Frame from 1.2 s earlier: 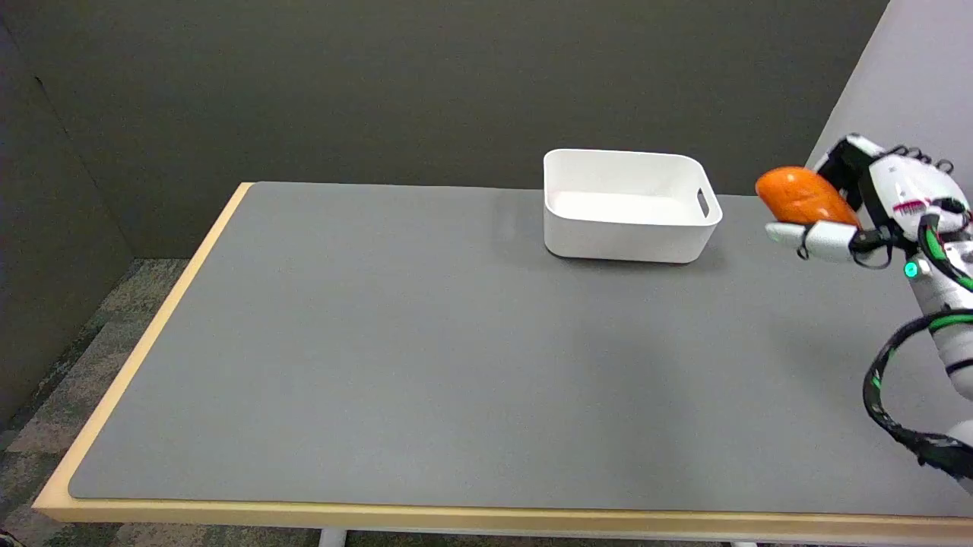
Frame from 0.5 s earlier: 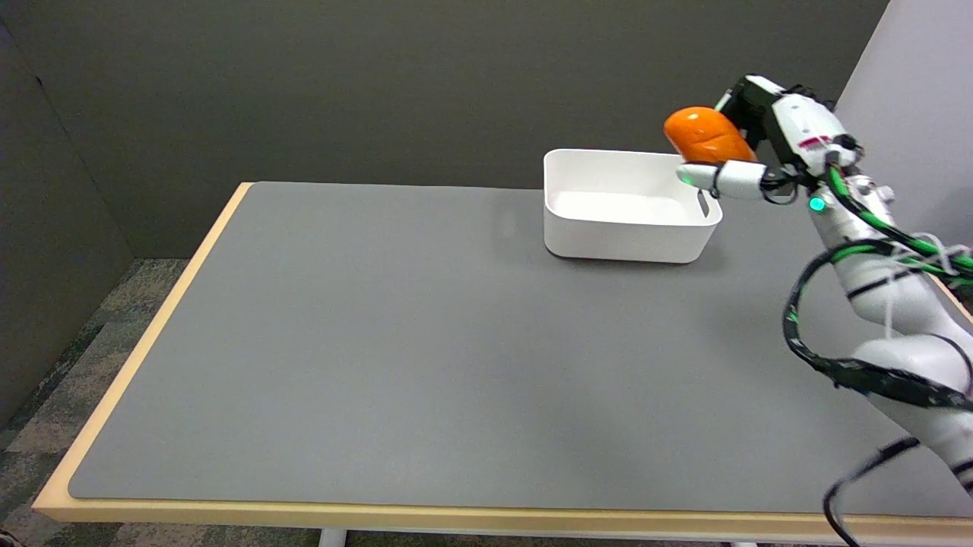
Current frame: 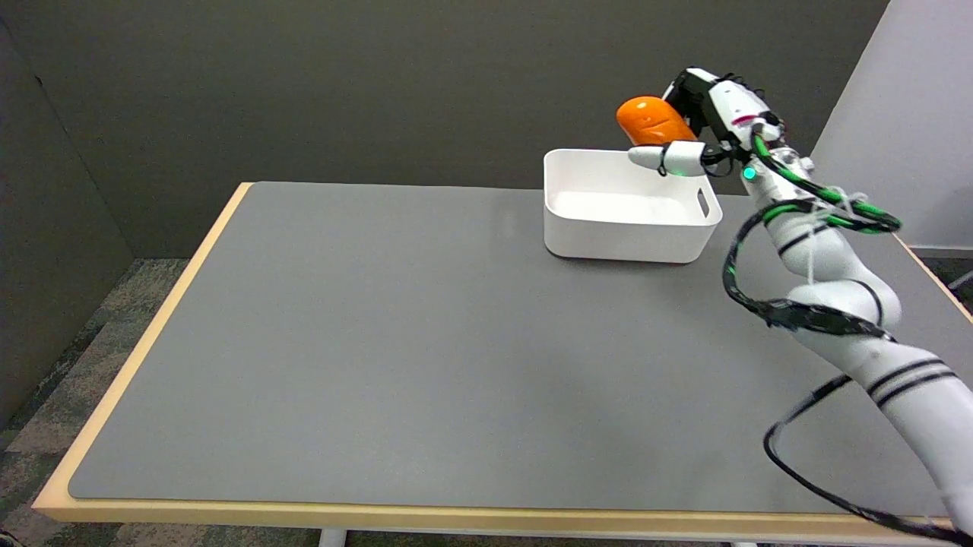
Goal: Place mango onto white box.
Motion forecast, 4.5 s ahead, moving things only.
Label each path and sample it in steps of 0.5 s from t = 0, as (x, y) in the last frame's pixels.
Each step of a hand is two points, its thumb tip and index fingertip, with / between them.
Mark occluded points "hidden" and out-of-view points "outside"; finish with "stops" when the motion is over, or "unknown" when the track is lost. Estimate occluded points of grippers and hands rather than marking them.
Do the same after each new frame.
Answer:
orange mango: (657, 126) (651, 130) (654, 137) (640, 153) (627, 170) (602, 186) (570, 202) stops
white five-fingered robot hand: (629, 155)/(658, 111) (628, 153)/(655, 115) (632, 153)/(658, 123) (625, 171)/(644, 134) (619, 189)/(630, 145) (607, 194)/(627, 139) (593, 191)/(629, 123) (638, 123)/(680, 70) (700, 156)/(709, 144) (725, 205)/(716, 215)

